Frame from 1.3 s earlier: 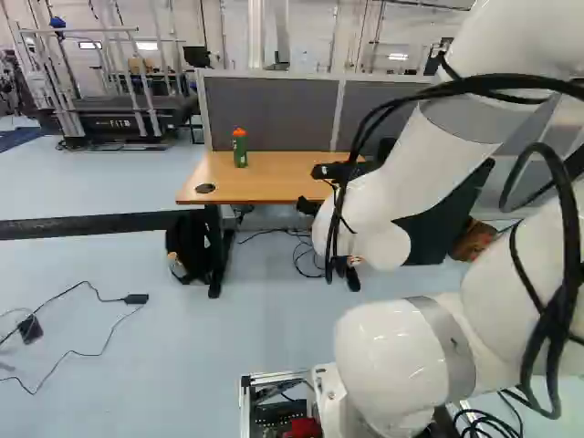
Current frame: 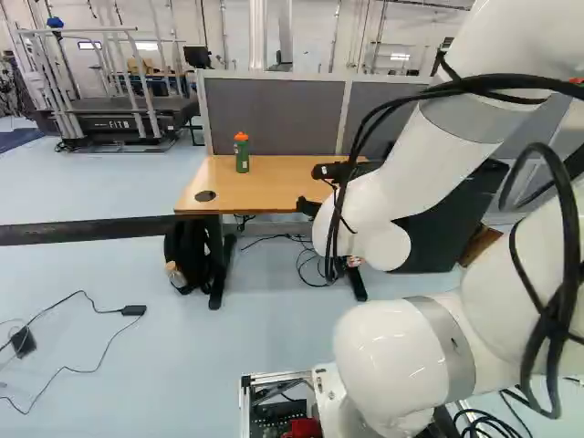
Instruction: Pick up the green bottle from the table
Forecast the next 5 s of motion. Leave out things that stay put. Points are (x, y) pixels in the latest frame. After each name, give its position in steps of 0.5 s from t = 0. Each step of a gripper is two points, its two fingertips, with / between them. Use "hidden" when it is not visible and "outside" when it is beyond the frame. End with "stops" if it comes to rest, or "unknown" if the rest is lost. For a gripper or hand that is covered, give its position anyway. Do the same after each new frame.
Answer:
green bottle with orange cap: (242, 152) (250, 158) (264, 162) (282, 165) (293, 172) (299, 181) (306, 190) stops
robot's right gripper: (298, 195)/(338, 194) (298, 195)/(338, 194) (298, 195)/(338, 194) (298, 195)/(338, 194) (298, 195)/(338, 194) (298, 195)/(338, 194) (297, 194)/(337, 193) (292, 187)/(330, 186) (288, 185)/(324, 184) (287, 186)/(320, 184) (290, 183)/(316, 182)

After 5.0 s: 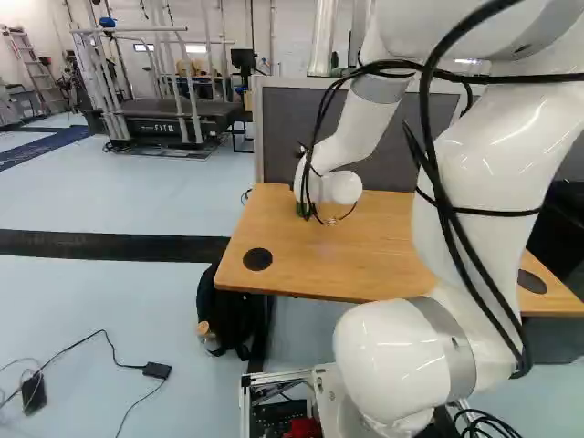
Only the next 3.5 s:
green bottle with orange cap: (306, 190) (307, 187) (308, 183) (310, 175) (312, 168) (315, 164) (316, 168) (319, 181)
robot's right gripper: (290, 183)/(316, 182) (295, 182)/(310, 181) (295, 173)/(311, 173) (296, 164)/(312, 164) (297, 155)/(314, 155) (299, 153)/(316, 153) (300, 156)/(317, 155) (302, 167)/(320, 166)

